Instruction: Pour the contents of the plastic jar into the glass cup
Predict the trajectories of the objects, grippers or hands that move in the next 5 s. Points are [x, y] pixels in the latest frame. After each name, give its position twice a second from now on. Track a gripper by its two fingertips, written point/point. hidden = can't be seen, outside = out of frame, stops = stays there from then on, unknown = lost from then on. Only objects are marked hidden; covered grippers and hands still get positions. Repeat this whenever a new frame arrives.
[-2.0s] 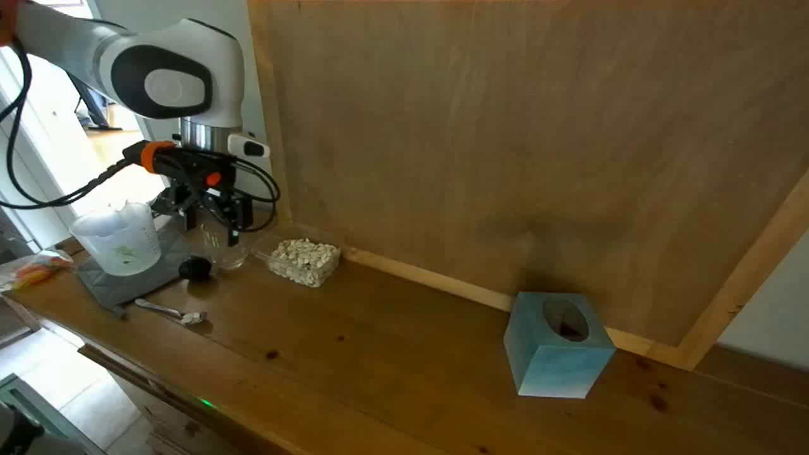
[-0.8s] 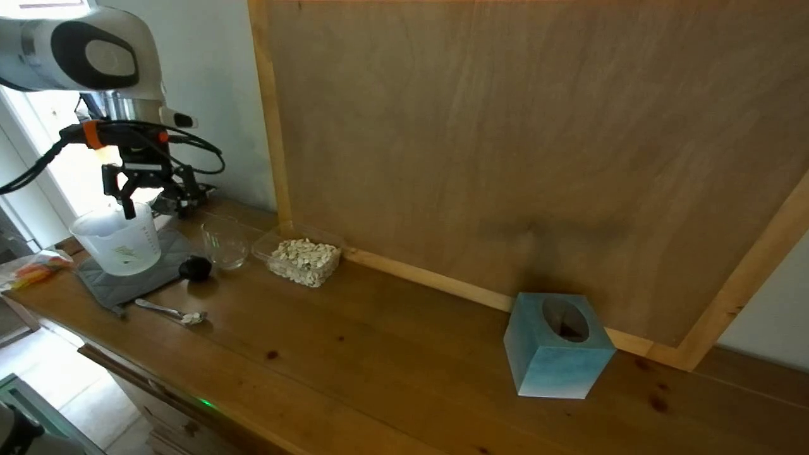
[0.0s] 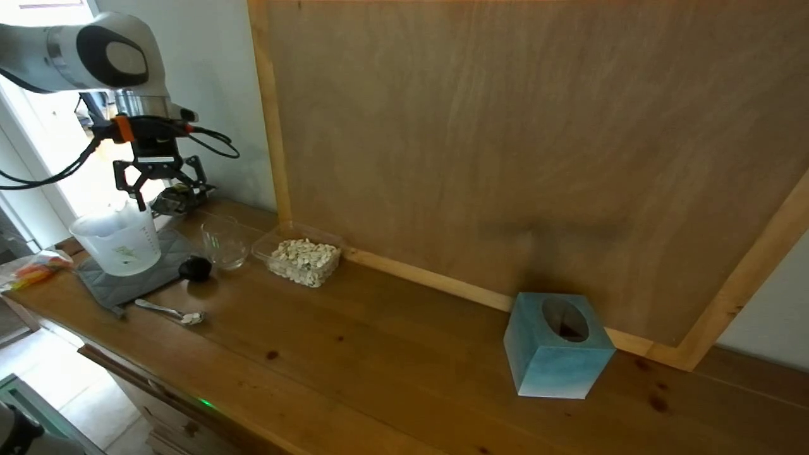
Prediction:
translucent plastic measuring jug: [119, 239] [119, 239] [119, 239] [119, 239] [119, 239] [128, 235] [123, 227] [118, 221] [123, 217] [134, 208] [143, 201]
gripper: [195, 205]/[147, 210] [194, 202]/[149, 207] [184, 214]/[138, 217] [183, 218]/[137, 223] [171, 223]/[147, 226] [166, 223]/[165, 224] [162, 215]/[161, 215] [156, 207]/[154, 207] [158, 203]/[157, 203] [164, 191]/[163, 191] [171, 176]/[170, 177]

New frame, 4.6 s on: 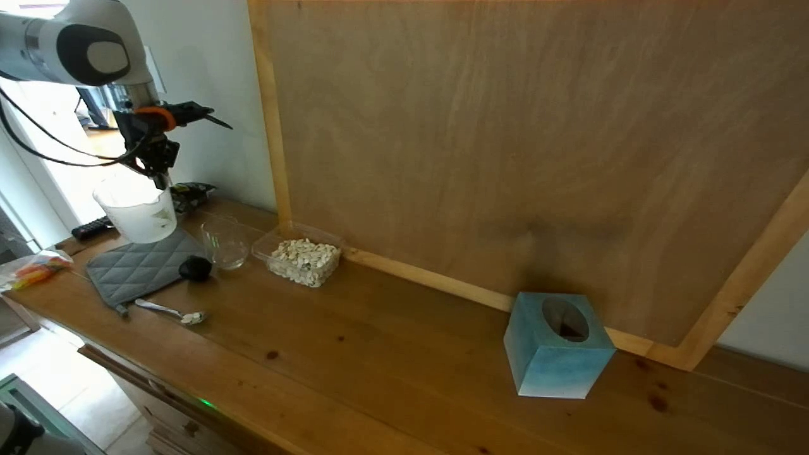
translucent plastic measuring jug: [137, 206] [144, 200] [152, 195] [166, 194] [164, 191] [167, 187] [169, 184] [170, 180] [167, 179] [164, 177] [160, 176]
gripper: [165, 188]/[164, 188] [173, 175]/[172, 176] [176, 176]/[175, 177] [188, 178]/[187, 178] [184, 174]/[183, 175] [190, 172]/[190, 172] [192, 169]/[191, 169] [190, 167]/[189, 167] [185, 167]/[184, 168] [182, 164]/[181, 165] [179, 164]/[178, 164]

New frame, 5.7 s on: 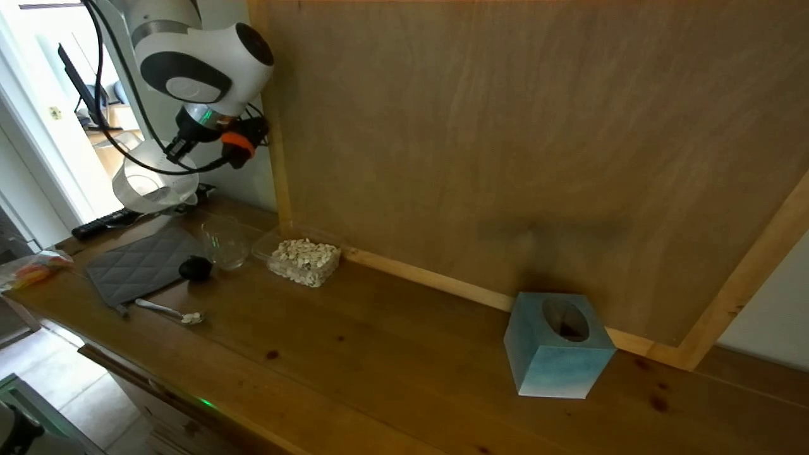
translucent plastic measuring jug: [155, 176] [154, 176] [152, 176] [150, 178] [147, 177] [144, 175] [139, 172] [137, 168] [136, 167] stops
gripper: [174, 162]/[173, 163] [172, 163]/[171, 163] [171, 164]/[170, 164] [170, 165]/[169, 166] [165, 162]/[164, 163] [164, 161]/[163, 162] [162, 158]/[161, 159] [160, 156]/[160, 156] stops

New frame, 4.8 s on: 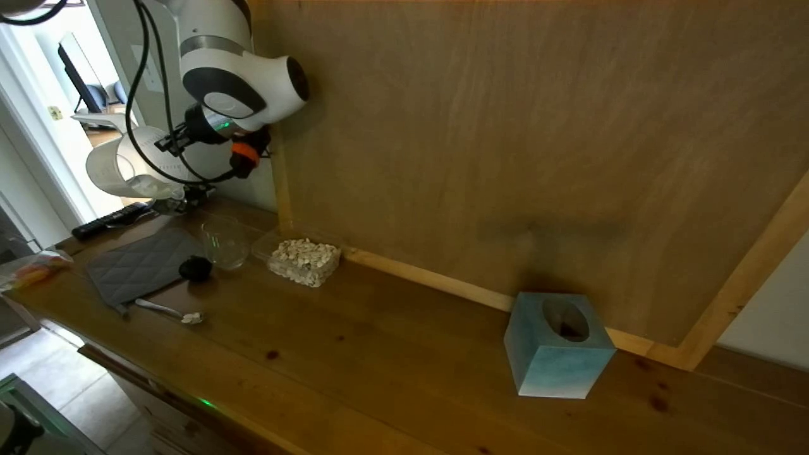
translucent plastic measuring jug: [134, 161] [134, 161] [133, 161] [133, 162] [133, 162] [133, 162] [135, 163] [141, 169] [149, 178] [153, 187] [144, 196]
gripper: [161, 150]/[160, 151] [160, 150]/[160, 150] [161, 151]/[160, 152] [161, 152]/[160, 152] [160, 152]/[160, 152] [161, 152]/[160, 152] [162, 152]/[162, 153] [166, 158]/[165, 159] [173, 169]/[172, 169] [179, 178]/[179, 178] [170, 187]/[169, 187]

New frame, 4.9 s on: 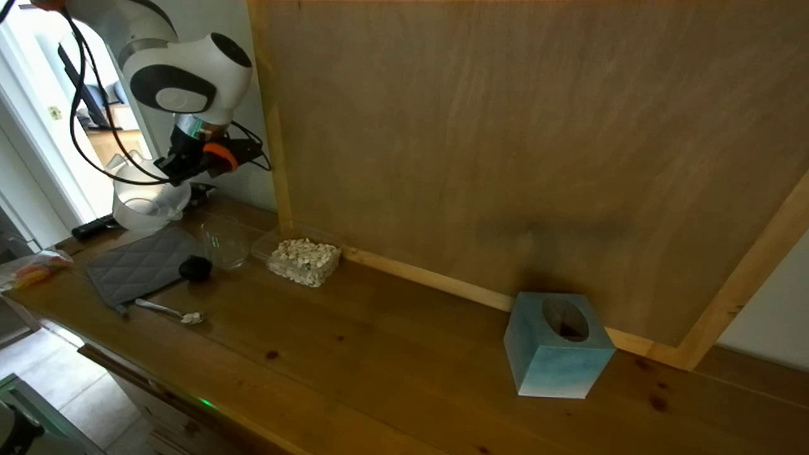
translucent plastic measuring jug: [149, 193] [130, 202] [129, 217] [125, 220] [122, 220] [118, 221] [117, 222] [119, 222] [121, 221] [125, 233] [124, 240]
gripper: [176, 185]/[175, 186] [158, 193]/[157, 193] [162, 205]/[161, 205] [163, 207]/[162, 207] [160, 208]/[159, 208] [159, 210]/[158, 210] [157, 211]/[156, 211] [160, 211]/[159, 211] [162, 209]/[160, 209] [163, 220]/[162, 221] [162, 227]/[159, 228]

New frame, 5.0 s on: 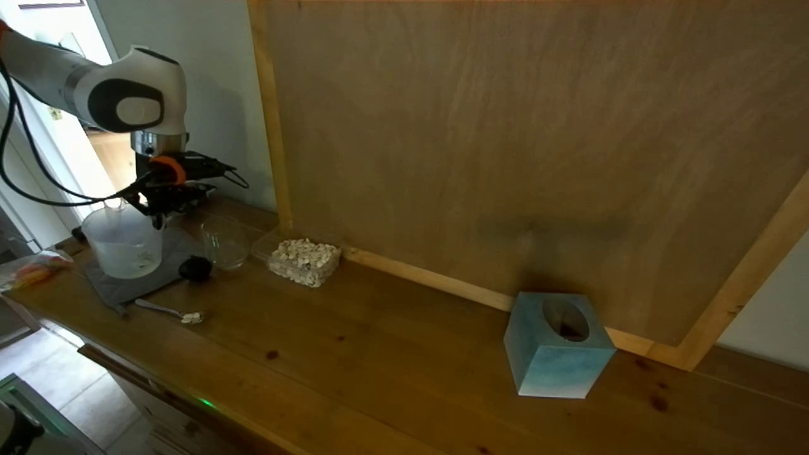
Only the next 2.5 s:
gripper: [162, 227]/[159, 228] [149, 215]/[123, 222] [137, 195]/[89, 205] [116, 171]/[60, 180] [99, 154]/[39, 161] [95, 151]/[35, 158]

